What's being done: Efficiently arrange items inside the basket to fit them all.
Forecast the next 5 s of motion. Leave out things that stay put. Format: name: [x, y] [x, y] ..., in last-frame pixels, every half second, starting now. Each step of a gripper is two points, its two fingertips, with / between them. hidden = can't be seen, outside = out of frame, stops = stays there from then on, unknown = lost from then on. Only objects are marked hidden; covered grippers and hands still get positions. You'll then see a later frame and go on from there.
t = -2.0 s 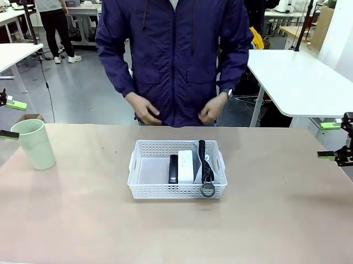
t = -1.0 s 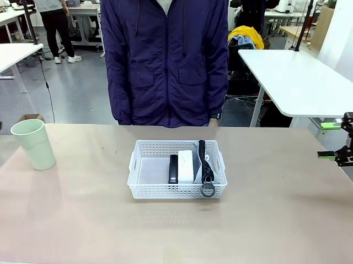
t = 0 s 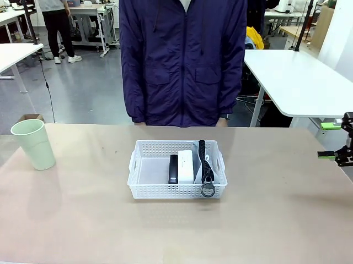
light green plastic cup: [35, 144] [35, 144] [35, 144] [35, 144] [35, 144] [35, 144] [36, 144] [37, 145] [38, 145] [36, 142] [28, 124]
robot's left gripper: outside outside/[3, 148] [17, 168]/[22, 153] [27, 170]/[30, 158] [34, 171]/[36, 160] [39, 169]/[41, 157] [45, 162]/[47, 149] [43, 154]/[46, 142] [42, 152]/[47, 141] [48, 147]/[49, 144] [42, 142]/[45, 135]

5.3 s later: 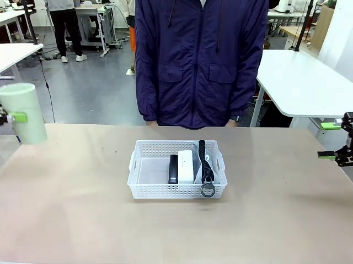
light green plastic cup: [24, 113] [43, 123] [61, 132] [74, 140] [84, 139] [93, 138] [103, 137] [113, 136] [127, 134] [140, 143] [151, 150]
robot's left gripper: [35, 113]/[36, 112] [30, 114]/[37, 107] [69, 151]/[77, 134] [74, 152]/[81, 136] [86, 151]/[92, 136] [110, 145]/[110, 134] [110, 145]/[110, 134] [122, 140]/[117, 133] [141, 134]/[122, 130] [157, 146]/[132, 148] [167, 150]/[141, 152]

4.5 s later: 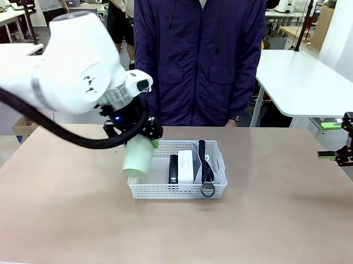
light green plastic cup: [140, 143] [151, 150] [151, 156] [151, 162] [152, 166] [153, 167] stops
robot's left gripper: [157, 146]/[132, 148] [167, 150]/[141, 152] [168, 156]/[143, 158] [166, 161]/[142, 161] [167, 167]/[143, 167] [168, 168]/[142, 167] [168, 167]/[142, 166] [168, 141]/[140, 145] [102, 101]/[88, 122] [25, 98]/[38, 124] [27, 100]/[39, 126]

